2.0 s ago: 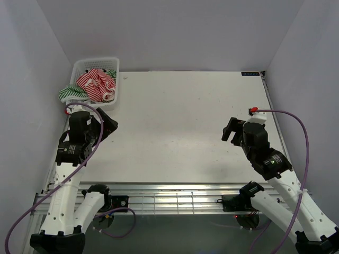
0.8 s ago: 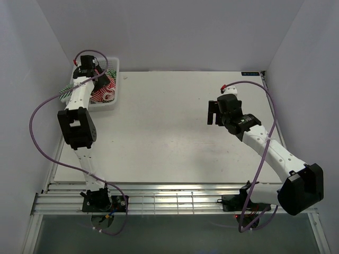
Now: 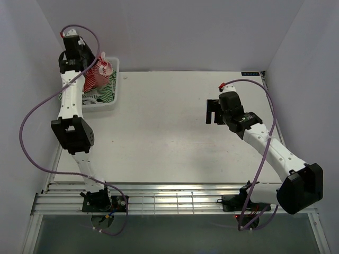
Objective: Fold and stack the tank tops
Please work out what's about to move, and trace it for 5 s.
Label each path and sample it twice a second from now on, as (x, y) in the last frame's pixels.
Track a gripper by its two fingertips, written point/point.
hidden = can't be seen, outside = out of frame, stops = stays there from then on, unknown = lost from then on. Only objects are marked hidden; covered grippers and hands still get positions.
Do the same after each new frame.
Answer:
red and white striped tank top: (97, 74) (140, 75) (184, 108) (184, 124) (184, 124) (184, 124) (184, 124) (183, 123) (182, 122) (174, 94) (179, 128)
robot's left gripper: (96, 60)/(96, 60) (158, 33)/(158, 33) (142, 114)/(154, 107) (136, 106)/(150, 100) (152, 94)/(165, 93) (157, 99)/(163, 99) (160, 100)/(160, 100) (158, 95)/(158, 95) (157, 96)/(157, 96) (133, 67)/(133, 67) (111, 89)/(111, 89)
robot's right gripper: (208, 116)/(226, 116) (217, 116)/(235, 117) (220, 125)/(238, 126) (211, 132)/(228, 132) (218, 122)/(234, 125) (217, 120)/(233, 123) (215, 113)/(230, 117) (218, 113)/(227, 115) (219, 112)/(219, 112) (238, 84)/(238, 84) (265, 99)/(265, 99)

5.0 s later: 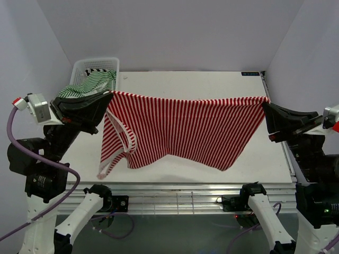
red and white striped tank top: (179, 130) (180, 136) (179, 133) (178, 132) (178, 127) (179, 121) stops
robot's left gripper: (111, 90)/(111, 90) (147, 82)/(153, 82) (148, 92)/(162, 90) (150, 119)/(164, 116) (152, 123)/(165, 120) (152, 116)/(165, 112) (141, 125)/(155, 119) (139, 151)/(152, 144) (147, 149)/(152, 146) (150, 148)/(150, 148) (148, 148)/(148, 148)
robot's right gripper: (265, 99)/(265, 99) (234, 98)/(234, 98) (222, 93)/(237, 94) (208, 129)/(222, 130) (205, 130)/(218, 133) (206, 118)/(220, 121) (218, 122)/(233, 126) (219, 144)/(234, 150) (220, 147)/(234, 154) (223, 147)/(237, 154) (224, 151)/(228, 153)

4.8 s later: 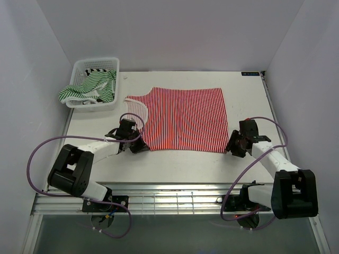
red and white striped tank top: (179, 120) (179, 120) (179, 121) (183, 127) (182, 125) (181, 122) stops
robot's left gripper: (148, 148)/(148, 148) (148, 148)/(148, 148) (147, 147)/(147, 147) (146, 151)/(146, 151) (149, 139)/(149, 139) (150, 130)/(150, 130) (150, 127)/(150, 127) (151, 124)/(151, 124) (149, 126)/(154, 123) (148, 123)/(161, 116) (155, 124)/(167, 117)
robot's right gripper: (226, 150)/(232, 153) (225, 152)/(225, 152) (226, 151)/(226, 151) (225, 164)/(225, 164) (225, 151)/(225, 151) (227, 140)/(227, 140) (226, 136)/(226, 136) (227, 133)/(227, 133) (224, 131)/(227, 133) (217, 124)/(230, 129) (208, 129)/(221, 133)

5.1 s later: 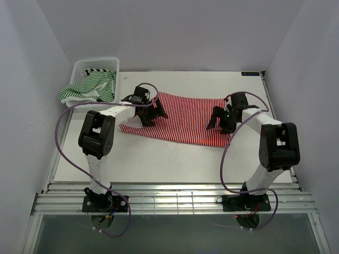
red and white striped tank top: (181, 120) (181, 118) (178, 131) (176, 135) stops
robot's left gripper: (155, 124)/(167, 117) (155, 122)/(167, 115) (151, 137)/(163, 129) (150, 124)/(163, 117) (145, 106)/(158, 101) (144, 106)/(153, 104) (146, 106)/(151, 105) (148, 107)/(152, 106) stops
robot's right gripper: (208, 128)/(221, 132) (209, 125)/(222, 129) (210, 138)/(222, 142) (212, 125)/(225, 128) (214, 104)/(227, 107) (214, 104)/(228, 107) (215, 104)/(229, 108) (217, 105)/(231, 108) (217, 105)/(231, 109) (215, 104)/(228, 108) (213, 104)/(226, 108)

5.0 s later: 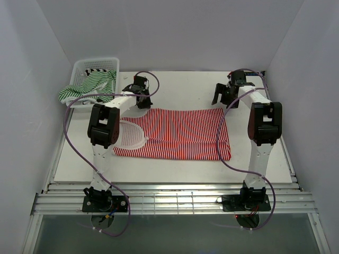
red and white striped tank top: (175, 135) (175, 135) (175, 135) (175, 135) (175, 137) (174, 140) (174, 142) (174, 142) (172, 143) (172, 143) (174, 138)
robot's left gripper: (150, 107)/(150, 107) (151, 107)/(151, 107) (151, 107)/(151, 107) (151, 111)/(151, 111) (149, 114)/(149, 114) (147, 123)/(147, 123) (146, 131)/(146, 131) (146, 135)/(146, 135) (140, 135)/(152, 129) (148, 134)/(161, 128) (155, 129)/(168, 121)
robot's right gripper: (213, 104)/(226, 108) (217, 106)/(224, 108) (221, 108)/(221, 108) (221, 107)/(221, 107) (222, 115)/(222, 115) (226, 121)/(226, 121) (226, 129)/(226, 129) (226, 132)/(226, 132) (219, 130)/(233, 133) (206, 124)/(220, 125) (203, 134)/(216, 135)

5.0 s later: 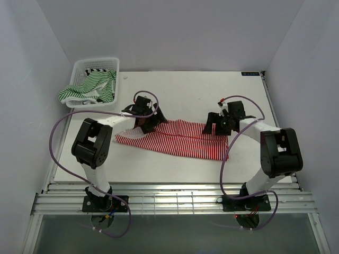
red and white striped tank top: (174, 139) (182, 135) (187, 130) (187, 130) (187, 130) (187, 130) (187, 130) (187, 129) (187, 128) (186, 122) (185, 112)
robot's left gripper: (155, 130)/(167, 122) (170, 110)/(182, 105) (186, 106)/(198, 105) (186, 106)/(199, 104) (175, 110)/(188, 108) (159, 167)/(173, 163) (168, 171)/(176, 169) (173, 172)/(173, 172) (174, 171)/(174, 171) (175, 153)/(175, 153) (174, 123)/(174, 123)
robot's right gripper: (203, 133)/(215, 134) (197, 159)/(209, 161) (181, 166)/(193, 167) (181, 159)/(194, 160) (199, 151)/(213, 153) (203, 166)/(216, 168) (202, 167)/(216, 169) (207, 170)/(212, 171) (207, 170)/(208, 170) (207, 151)/(207, 151) (205, 124)/(205, 124)

